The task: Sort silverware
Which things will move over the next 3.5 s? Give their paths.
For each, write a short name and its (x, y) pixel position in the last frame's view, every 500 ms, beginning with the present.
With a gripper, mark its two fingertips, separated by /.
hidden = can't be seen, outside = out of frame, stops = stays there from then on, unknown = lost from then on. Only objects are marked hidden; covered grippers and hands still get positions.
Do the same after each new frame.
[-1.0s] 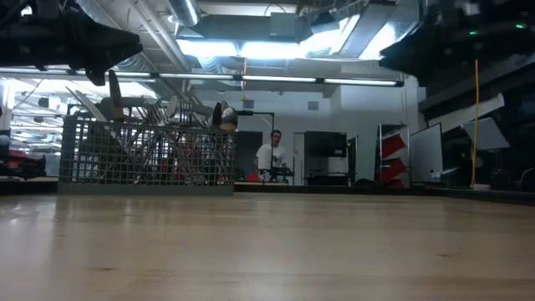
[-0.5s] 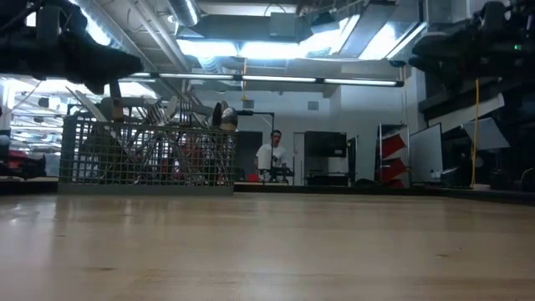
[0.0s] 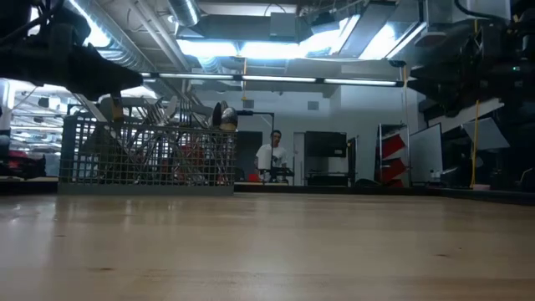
robot's right gripper: (408, 78)/(406, 88) (412, 79)/(407, 88) (414, 82)/(408, 92) (415, 81)/(409, 92) (417, 80)/(410, 91) (423, 75)/(414, 87) stops

